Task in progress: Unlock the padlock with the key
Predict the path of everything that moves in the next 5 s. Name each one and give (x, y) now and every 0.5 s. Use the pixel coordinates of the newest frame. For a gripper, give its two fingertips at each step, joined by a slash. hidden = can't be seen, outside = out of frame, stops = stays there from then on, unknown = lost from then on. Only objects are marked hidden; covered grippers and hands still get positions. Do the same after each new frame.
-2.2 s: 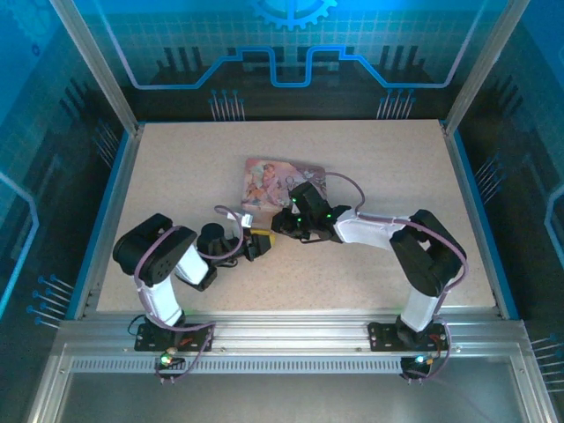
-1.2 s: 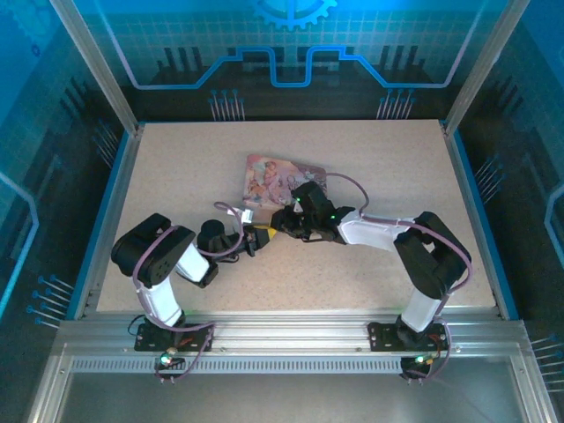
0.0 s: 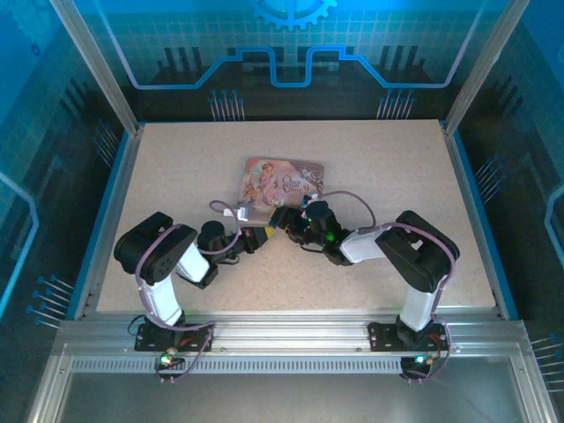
robot's left gripper: (270, 230)/(270, 230) (269, 227)/(269, 227) (269, 229)/(269, 229) (270, 232)/(270, 232) (270, 232)/(270, 232) (270, 233)/(270, 233) (270, 233)/(270, 233) (271, 237)/(271, 237) (274, 240)/(274, 240) stops
robot's right gripper: (271, 216)/(278, 223) (268, 215)/(275, 223) (267, 218)/(274, 228) (278, 237)/(287, 248) (284, 234)/(290, 242) (274, 229)/(282, 238) (269, 223)/(274, 230) (274, 229)/(276, 231) (275, 230)/(279, 233) stops

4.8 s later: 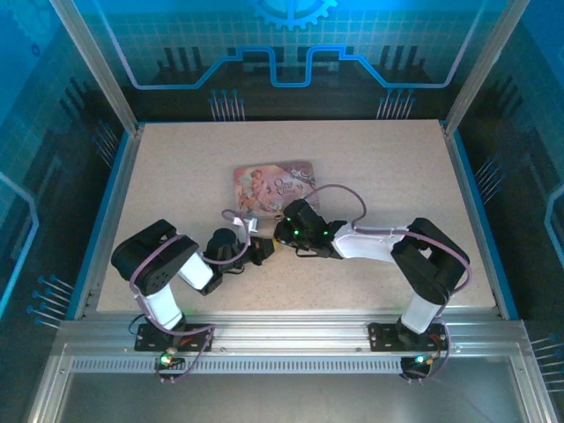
robot's left gripper: (276, 242)/(276, 242) (275, 245)/(275, 245) (276, 245)/(276, 245) (277, 246)/(277, 246) (273, 247)/(278, 248) (257, 234)/(269, 238) (245, 236)/(257, 237) (242, 234)/(252, 233) (246, 230)/(255, 230) (255, 227)/(261, 225) (252, 223)/(259, 222)
robot's right gripper: (278, 231)/(281, 233) (267, 222)/(274, 223) (274, 229)/(288, 233) (273, 235)/(285, 238) (278, 235)/(280, 236) (291, 229)/(294, 228) (293, 235)/(294, 232) (289, 232)/(289, 229) (290, 224)/(291, 220) (290, 221)/(290, 218) (282, 215)/(283, 212)

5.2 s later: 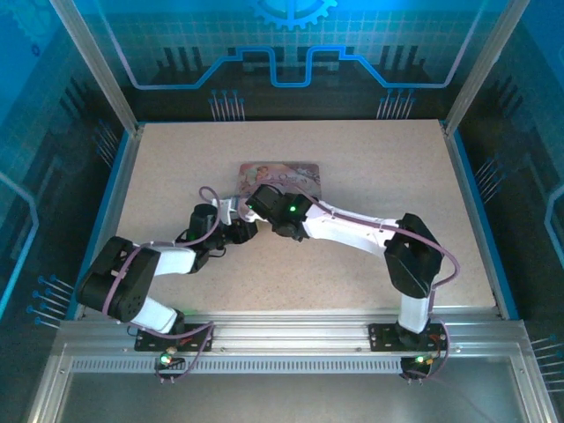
robot's left gripper: (251, 225)/(258, 224) (251, 226)/(258, 225) (249, 224)/(257, 224) (240, 219)/(251, 217) (238, 205)/(251, 202) (243, 203)/(254, 201) (241, 199)/(252, 196) (238, 197)/(249, 194) (235, 195)/(246, 192) (231, 203)/(243, 200) (235, 216)/(249, 214)
robot's right gripper: (288, 207)/(288, 204) (290, 220)/(291, 217) (302, 204)/(303, 201) (296, 217)/(295, 214) (290, 209)/(289, 206) (289, 213)/(288, 210) (285, 207)/(285, 204) (277, 207)/(278, 204) (268, 214)/(269, 211) (269, 219)/(271, 216) (269, 241)/(273, 235)

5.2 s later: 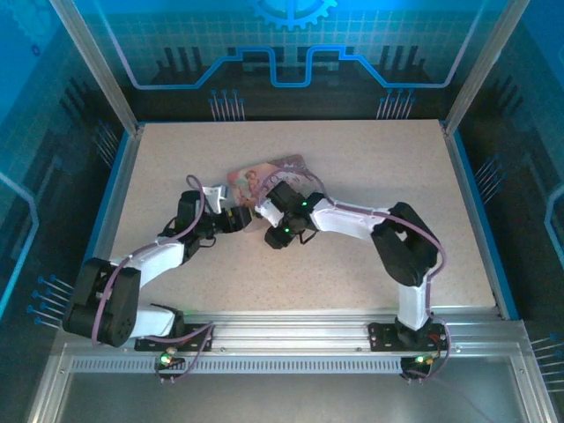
pink illustrated tin box: (274, 194) (274, 194) (274, 194) (287, 204) (302, 209) (309, 210) (309, 211) (309, 210) (311, 208) stops
small blue padlock: hidden (285, 220) (285, 220) (287, 233) (283, 231) (280, 226) (280, 226) (280, 224) (282, 220) stops
small metal keys on a ring: hidden (294, 232) (294, 232) (297, 240) (290, 241) (284, 239) (284, 238) (284, 237) (284, 234) stops
robot's left gripper: (237, 214)/(251, 213) (230, 203)/(246, 205) (251, 244)/(264, 247) (255, 239)/(267, 239) (261, 219)/(273, 219) (263, 208)/(272, 210) (271, 227)/(277, 228) (273, 223)/(278, 223) (276, 218)/(280, 218) (279, 215)/(279, 215) (275, 219)/(281, 218)
robot's right gripper: (271, 241)/(276, 236) (283, 166)/(292, 161) (264, 156)/(272, 150) (278, 168)/(284, 163) (315, 189)/(323, 185) (325, 190)/(335, 187) (312, 199)/(321, 195) (299, 210)/(307, 205) stops

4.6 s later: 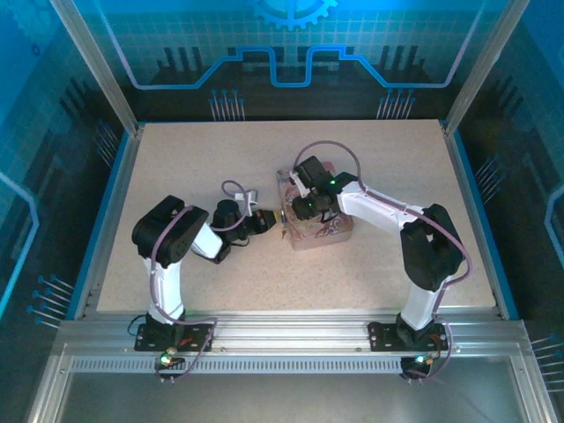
pink illustrated tin box: (315, 205) (315, 205) (316, 205) (320, 204) (320, 204) (319, 204) (313, 199) (306, 195) (301, 191) stops
small blue padlock: (284, 218) (284, 219) (285, 218) (288, 216) (288, 216) (289, 216) (293, 218) (297, 220) (299, 221) (299, 218) hidden
small metal keys on a ring: (284, 232) (284, 232) (284, 232) (285, 229) (285, 230) (287, 230) (293, 230) (300, 229) (305, 229) hidden hidden
robot's left gripper: (278, 216)/(278, 216) (275, 221)/(283, 220) (281, 220)/(287, 222) (283, 226)/(283, 226) (270, 177)/(279, 177) (287, 157)/(295, 156) (265, 182)/(274, 181) (256, 194)/(266, 194) (256, 207)/(266, 207) (255, 205)/(264, 205) (253, 214)/(262, 214)
robot's right gripper: (300, 211)/(308, 207) (300, 211)/(309, 207) (304, 212)/(312, 208) (310, 213)/(318, 209) (326, 231)/(338, 227) (345, 252)/(356, 252) (342, 224)/(352, 224) (324, 239)/(335, 237) (300, 232)/(310, 228) (296, 228)/(304, 224) (303, 226)/(304, 225)

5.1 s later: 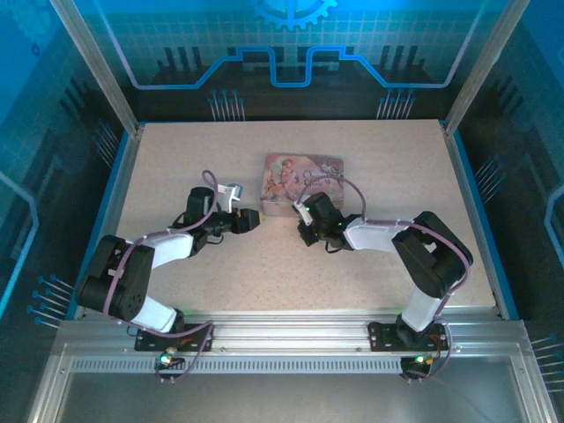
pink illustrated tin box: (301, 187) (297, 188) (293, 190) (292, 191) (296, 192) (293, 189) (287, 186) stops
robot's left gripper: (252, 215)/(261, 216) (254, 212)/(262, 213) (252, 211)/(261, 212) (243, 209)/(253, 208) (248, 204)/(257, 203) (251, 206)/(259, 206) (253, 208)/(260, 207) (239, 182)/(246, 180) (250, 185)/(255, 182) (247, 189)/(255, 186) (232, 185)/(246, 183)
robot's right gripper: (303, 227)/(304, 226) (301, 220)/(302, 219) (297, 223)/(298, 222) (296, 227)/(297, 226) (294, 232)/(295, 231) (286, 227)/(287, 226) (282, 221)/(282, 220) (291, 221)/(291, 220) (287, 217)/(288, 216) (285, 219)/(286, 218) (275, 243)/(276, 242)

